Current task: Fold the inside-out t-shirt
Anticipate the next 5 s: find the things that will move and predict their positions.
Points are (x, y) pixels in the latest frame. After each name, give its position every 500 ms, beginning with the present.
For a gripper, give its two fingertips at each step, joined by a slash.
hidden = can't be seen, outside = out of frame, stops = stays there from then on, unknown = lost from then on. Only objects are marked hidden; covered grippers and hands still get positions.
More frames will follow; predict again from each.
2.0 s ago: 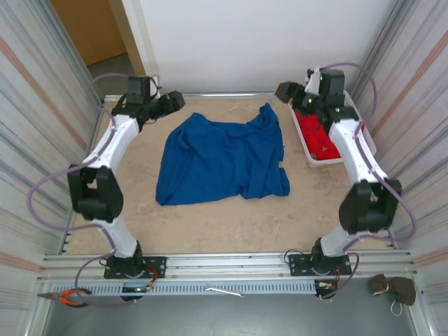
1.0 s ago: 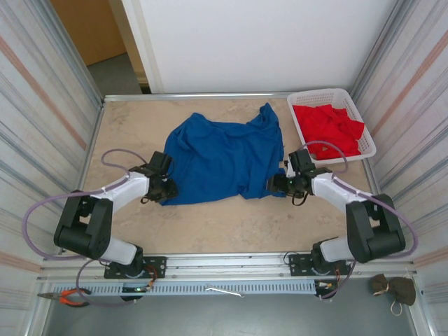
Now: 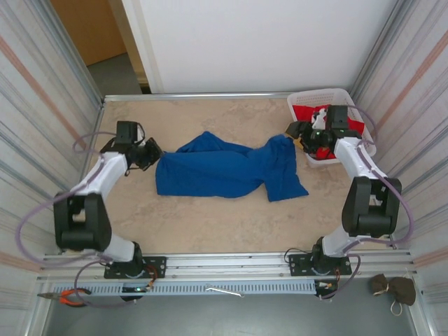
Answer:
blue t-shirt: (228, 169) (228, 169) (228, 169) (228, 169) (229, 168) (231, 167) (231, 167) (231, 167) (227, 160) (218, 127) (216, 123)
robot's left gripper: (162, 154)/(162, 154) (166, 152)/(166, 152) (166, 151)/(166, 151) (166, 151)/(166, 151) (161, 161)/(170, 154) (161, 174)/(170, 169) (163, 171)/(172, 168) (168, 173)/(170, 173) (154, 126)/(154, 126) (107, 65)/(107, 65) (89, 61)/(89, 61)
robot's right gripper: (286, 132)/(293, 140) (274, 180)/(288, 186) (297, 183)/(309, 194) (297, 186)/(298, 187) (305, 162)/(305, 162) (302, 170)/(302, 170) (301, 171)/(301, 171) (301, 171)/(301, 171) (308, 133)/(308, 133) (354, 68)/(354, 68) (377, 45)/(377, 45)

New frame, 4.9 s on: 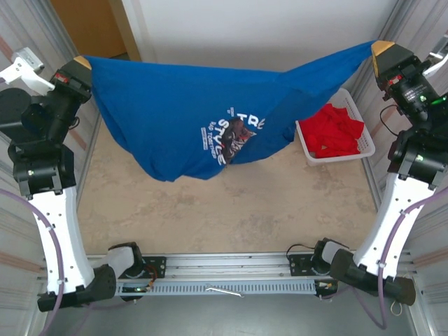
blue t-shirt: (214, 111) (227, 173) (227, 157) (227, 155) (227, 155) (229, 152) (231, 151) (228, 154) (226, 158) (221, 162) (219, 165)
robot's left gripper: (85, 59)/(85, 59) (152, 111)/(152, 111) (154, 106)/(163, 98) (158, 179)/(165, 171) (158, 191)/(163, 185) (161, 176)/(161, 176) (149, 147)/(149, 147) (158, 146)/(158, 146) (157, 188)/(166, 180) (154, 145)/(165, 136) (168, 126)/(180, 121)
robot's right gripper: (379, 45)/(379, 45) (311, 94)/(311, 94) (297, 94)/(297, 94) (285, 105)/(285, 105) (284, 109)/(284, 109) (287, 109)/(287, 109) (297, 109)/(297, 109) (298, 109)/(298, 109) (298, 111)/(298, 111) (298, 135)/(298, 135) (298, 158)/(298, 158)

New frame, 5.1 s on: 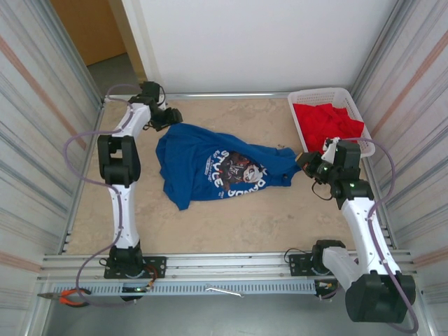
blue t-shirt: (218, 165) (218, 165) (218, 165) (238, 159) (237, 163) (232, 166) (232, 165) (233, 164) (231, 140) (233, 124) (227, 108)
robot's left gripper: (168, 126)/(180, 122) (170, 126)/(179, 123) (176, 127)/(176, 127) (162, 80)/(162, 80) (183, 115)/(194, 113) (192, 118)/(204, 121) (194, 122)/(204, 125) (200, 124)/(200, 124) (174, 72)/(174, 72) (148, 73)/(148, 73) (122, 48)/(122, 48)
robot's right gripper: (297, 158)/(297, 158) (297, 158)/(297, 158) (298, 156)/(298, 156) (322, 107)/(322, 107) (312, 127)/(312, 127) (305, 142)/(305, 142) (305, 142)/(305, 142) (308, 142)/(308, 142) (332, 107)/(332, 107) (340, 91)/(340, 91) (366, 54)/(366, 54)

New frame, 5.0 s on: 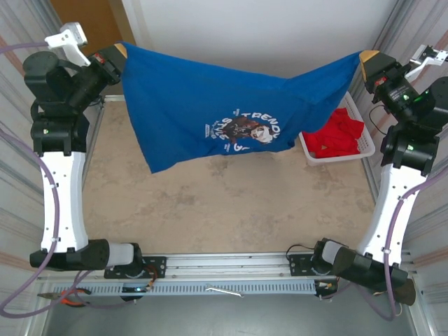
blue t-shirt: (227, 108) (240, 113) (236, 87) (233, 61) (223, 90) (223, 131) (223, 158) (223, 161) (223, 162) (223, 163) (222, 166)
robot's left gripper: (122, 48)/(122, 48) (117, 49)/(117, 49) (145, 70)/(145, 70) (132, 24)/(132, 24) (149, 117)/(149, 117) (156, 192)/(156, 192) (148, 198)/(148, 198) (136, 189)/(143, 176) (163, 166)/(174, 157) (171, 187)/(183, 178) (165, 199)/(176, 189)
robot's right gripper: (366, 54)/(366, 54) (387, 36)/(387, 36) (332, 37)/(332, 37) outside (287, 125)/(287, 125) (290, 198)/(290, 198) (303, 215)/(303, 215) (302, 204)/(310, 212) (271, 187)/(277, 190) (261, 197)/(269, 201) (263, 210)/(272, 216)

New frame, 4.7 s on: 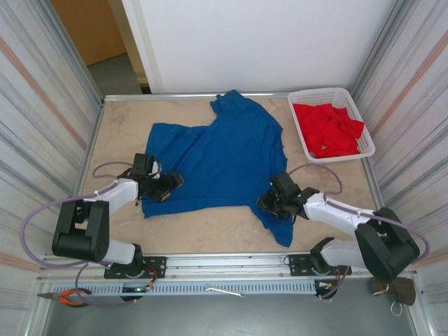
robot's left gripper: (170, 193)/(182, 184) (147, 175)/(157, 163) (143, 139)/(152, 133) (145, 145)/(155, 141) (152, 140)/(152, 140) (146, 128)/(146, 128) (143, 124)/(143, 124) (136, 129)/(142, 119) (150, 173)/(158, 163) (141, 207)/(152, 195) (141, 204)/(152, 194)
robot's right gripper: (261, 204)/(269, 209) (268, 194)/(276, 200) (260, 176)/(268, 180) (261, 183)/(269, 187) (265, 187)/(272, 191) (267, 188)/(273, 192) (267, 188)/(272, 192) (260, 175)/(269, 180) (273, 200)/(287, 205) (279, 205)/(293, 211) (279, 208)/(295, 215)

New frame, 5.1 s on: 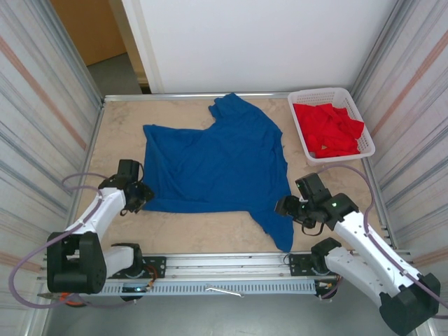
blue t-shirt: (222, 167) (221, 166) (219, 163) (218, 161) (217, 159) (216, 159) (215, 153) (214, 150) stops
robot's left gripper: (142, 204)/(150, 197) (141, 195)/(141, 195) (140, 193)/(140, 193) (139, 187)/(139, 187) (138, 187)/(138, 186) (141, 188)/(141, 188) (143, 164)/(143, 164) (132, 154)/(144, 146) (139, 161)/(151, 150) (142, 165)/(153, 154) (144, 165)/(154, 154)
robot's right gripper: (279, 210)/(295, 217) (277, 226)/(293, 232) (271, 236)/(286, 239) (278, 214)/(278, 214) (286, 195)/(286, 195) (281, 185)/(281, 185) (276, 148)/(276, 148) (264, 132)/(273, 139) (258, 163)/(266, 166) (259, 165)/(259, 165) (230, 121)/(239, 128)

